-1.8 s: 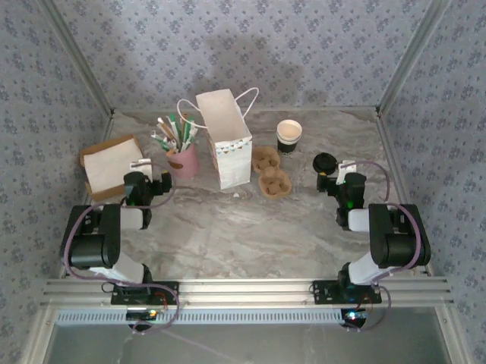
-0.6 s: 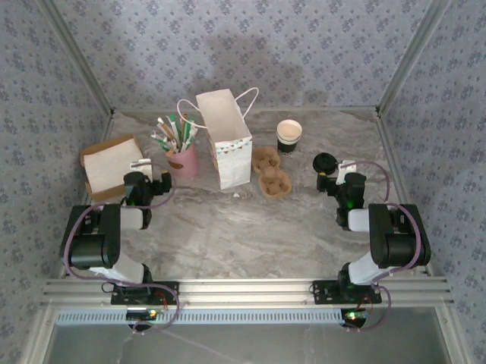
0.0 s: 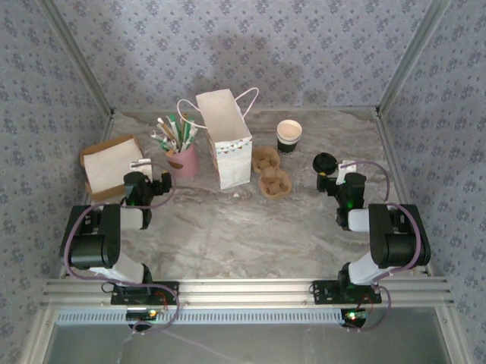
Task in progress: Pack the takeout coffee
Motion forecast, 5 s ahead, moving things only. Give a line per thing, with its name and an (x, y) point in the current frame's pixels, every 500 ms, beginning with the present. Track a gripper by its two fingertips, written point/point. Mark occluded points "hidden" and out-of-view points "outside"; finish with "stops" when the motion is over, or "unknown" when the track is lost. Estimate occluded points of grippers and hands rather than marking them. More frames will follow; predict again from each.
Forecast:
robot's left gripper: (138, 174)/(164, 172) (141, 172)/(167, 171) (134, 164)/(164, 162) (116, 177)/(143, 165) (116, 202)/(137, 191) (136, 197)/(156, 182) (159, 192)/(178, 178) (182, 191)/(202, 182) (207, 203)/(226, 198) (211, 201)/(230, 197) (211, 202)/(230, 197)
robot's right gripper: (324, 174)/(350, 175) (327, 171)/(354, 173) (338, 161)/(366, 168) (333, 166)/(360, 173) (321, 179)/(344, 186) (319, 173)/(339, 186) (302, 171)/(324, 184) (288, 150)/(307, 153) (279, 133)/(289, 133) (278, 129)/(287, 129) (275, 131)/(283, 130)

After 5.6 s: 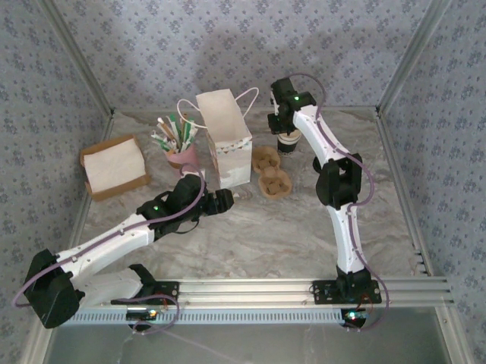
inner black paper cup: (289, 134) (289, 135) (290, 135) (290, 134) (291, 134) (293, 139) (295, 149) (301, 157) (313, 167) (319, 173) (314, 166)
outer black paper cup: (288, 139) (288, 139) (288, 140) (289, 140) (290, 140) (292, 144) (294, 155) (300, 162) (310, 172) (316, 180) (309, 176)
robot's left gripper: (211, 201)/(230, 197) (211, 201)/(230, 197) (210, 201)/(230, 196) (210, 201)/(230, 196) (210, 201)/(230, 196) (210, 201)/(230, 196) (211, 201)/(230, 196) (218, 202)/(237, 198) (252, 191)/(267, 186) (286, 185)/(298, 180) (272, 184)/(284, 179)
robot's right gripper: (276, 130)/(282, 129) (278, 132)/(281, 132) (278, 131)/(281, 130) (281, 128)/(282, 128) (281, 128)/(281, 128) (284, 132)/(285, 132) (285, 143)/(286, 142) (289, 151)/(289, 151) (302, 157)/(303, 157) (312, 164)/(313, 164) (305, 157)/(306, 157)

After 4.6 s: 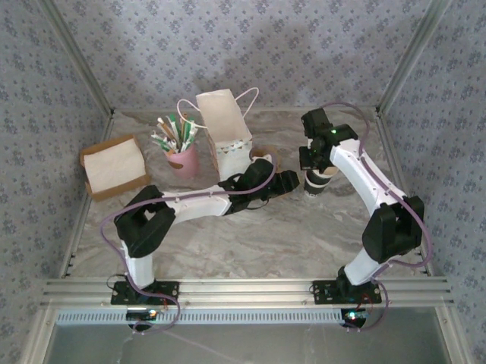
inner black paper cup: (320, 174) (312, 164) (314, 152) (301, 169) (271, 210) (256, 221) stops
outer black paper cup: (317, 181) (307, 174) (304, 169) stops
robot's left gripper: (286, 185)/(297, 179) (269, 184)/(282, 179) (255, 187)/(269, 182) (220, 190)/(239, 185) (182, 209)/(204, 203) (183, 212)/(206, 206) (187, 213)/(211, 207) (205, 200)/(230, 198) (256, 178)/(282, 180) (276, 180)/(302, 185) (276, 179)/(302, 185)
robot's right gripper: (312, 164)/(313, 164) (303, 154)/(304, 154) (305, 143)/(306, 143) (290, 162)/(291, 161) (261, 207)/(261, 206) (244, 221)/(247, 219) (238, 224)/(255, 211) (275, 181)/(306, 175) (318, 151)/(347, 161) (324, 144)/(348, 154) (319, 149)/(342, 155)

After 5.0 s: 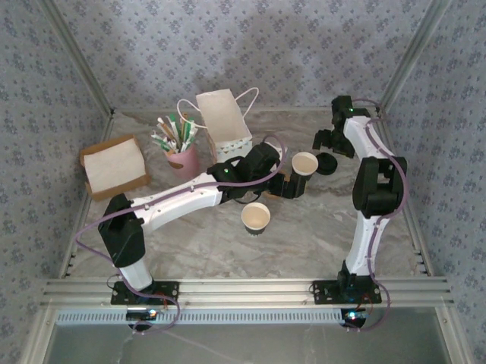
black plastic lid: (325, 163) (325, 163) (325, 163) (325, 163) (325, 163) (325, 163) (327, 164) (330, 164) (334, 168) (341, 185) (340, 201)
black plastic lid: (325, 165) (325, 165) (325, 165) (325, 165) (325, 165) (325, 165) (327, 165) (330, 166) (334, 169) (341, 186) (339, 202)
robot's left gripper: (276, 179)/(302, 185) (275, 180)/(301, 186) (275, 182)/(300, 187) (275, 182)/(301, 188) (275, 182)/(300, 188) (275, 183)/(300, 188) (275, 183)/(300, 188) (274, 183)/(300, 189) (275, 184)/(301, 189) (299, 194)/(314, 195) (312, 209)/(323, 210)
robot's right gripper: (319, 149)/(342, 155) (320, 155)/(341, 160) (318, 155)/(339, 159) (316, 159)/(337, 163) (317, 160)/(335, 163) (318, 160)/(335, 162) (319, 156)/(336, 159) (322, 158)/(340, 161) (329, 160)/(346, 165) (335, 176)/(354, 184) (333, 194)/(351, 202)

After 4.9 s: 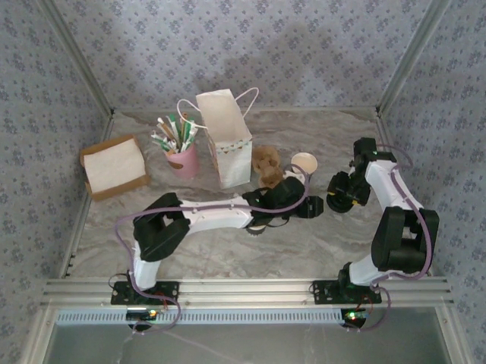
black plastic lid: (339, 202) (339, 202) (338, 202) (337, 202) (336, 202) (335, 201) (334, 200) (333, 200) stops
robot's left gripper: (308, 205)/(321, 205) (317, 214)/(328, 215) (322, 210)/(331, 209) (324, 207)/(332, 206) (322, 208)/(328, 207) (315, 210)/(324, 209) (317, 207)/(325, 206) (316, 206)/(324, 205) (313, 207)/(322, 205) (316, 204)/(325, 203) (317, 204)/(324, 203)

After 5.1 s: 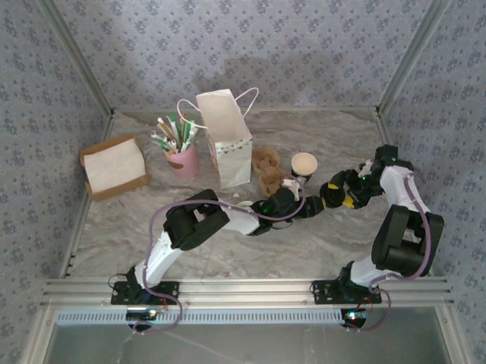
inner black paper cup: (251, 217) (250, 217) (249, 217) (249, 217) (246, 217) (244, 221) (238, 240) (231, 246) (225, 247) hidden hidden
black plastic lid: (332, 195) (332, 194) (332, 194) (331, 194) (332, 194) (334, 194) (333, 193) (319, 194) (305, 195) (303, 196) (301, 197)
black plastic lid: (331, 196) (331, 196) (331, 196) (330, 196) (324, 202) stops
robot's left gripper: (317, 204)/(324, 202) (316, 203)/(323, 201) (315, 202)/(322, 201) (315, 202)/(321, 200) (307, 203)/(314, 201) (309, 202)/(317, 201) (291, 202)/(299, 200) (267, 197)/(289, 203) (203, 238)/(225, 249) (195, 250)/(212, 261) (205, 248)/(213, 253)
robot's right gripper: (330, 187)/(342, 200) (330, 186)/(342, 200) (331, 186)/(341, 200) (331, 187)/(341, 200) (330, 187)/(340, 200) (332, 187)/(342, 200) (331, 186)/(342, 199) (318, 187)/(332, 196) (299, 192)/(315, 196) stops

